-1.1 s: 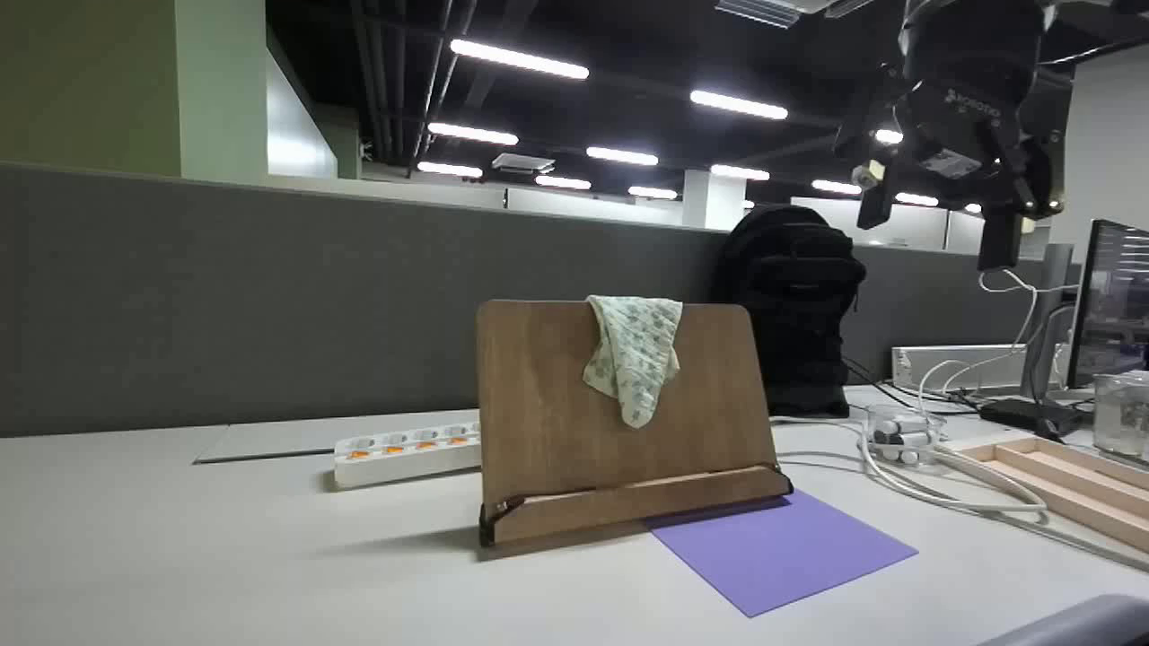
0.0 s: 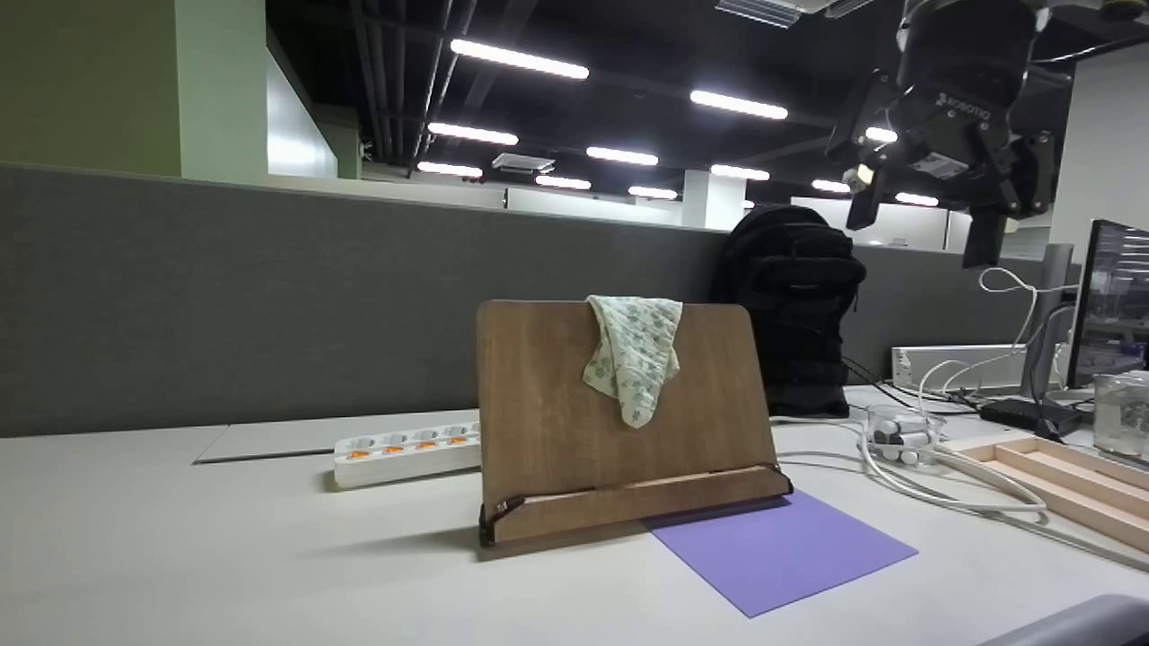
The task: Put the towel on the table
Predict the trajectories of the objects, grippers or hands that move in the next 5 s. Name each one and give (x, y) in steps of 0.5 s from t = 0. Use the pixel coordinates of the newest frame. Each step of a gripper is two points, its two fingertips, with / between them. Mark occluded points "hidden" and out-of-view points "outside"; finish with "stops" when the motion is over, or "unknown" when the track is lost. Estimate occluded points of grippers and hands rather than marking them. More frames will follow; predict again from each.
white towel with green pattern: (634, 353) (634, 353) (634, 353) (634, 353) (634, 353) (635, 354) (637, 355) (638, 372) (639, 395) (651, 453) (660, 497)
black robot gripper: (858, 228)/(978, 266) (789, 231)/(886, 259) (729, 255)/(813, 273) (660, 283)/(727, 291) (621, 304)/(684, 307) (618, 316)/(664, 318) (620, 327)/(647, 329) (635, 348)/(652, 349) (655, 372)/(664, 372) (683, 392)/(693, 392) (692, 381)/(720, 383)

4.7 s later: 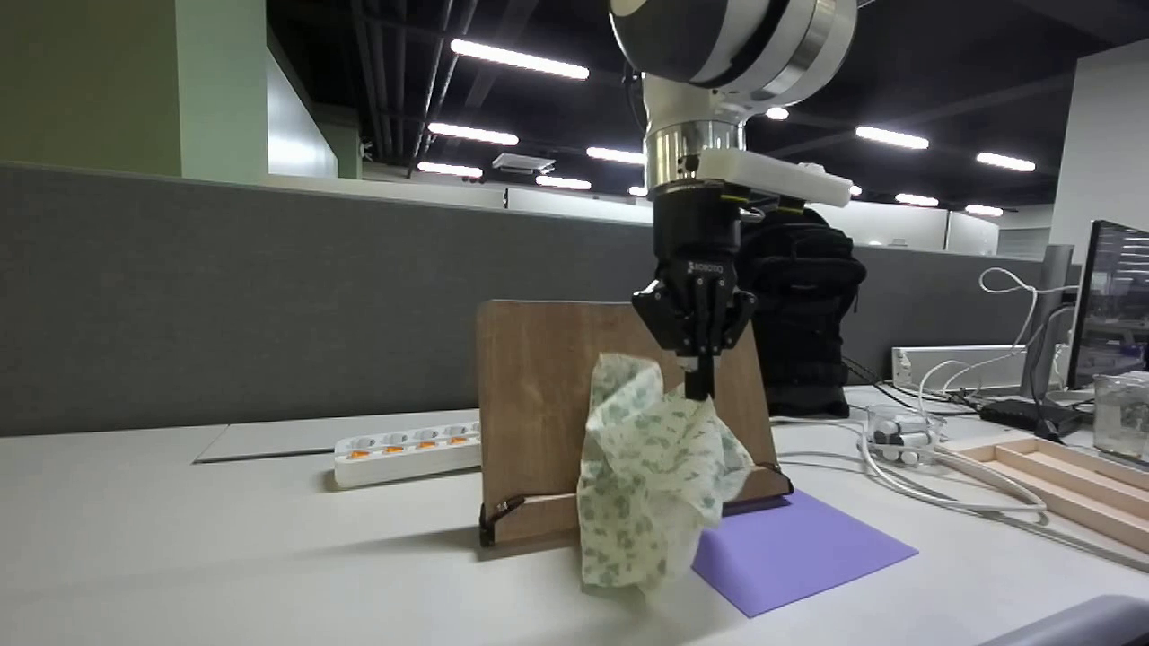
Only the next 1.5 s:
white towel with green pattern: (655, 474) (663, 508) (671, 543) (677, 571)
black robot gripper: (693, 398)/(704, 398) (692, 373)/(728, 375) (690, 347)/(753, 352) (689, 327)/(772, 334)

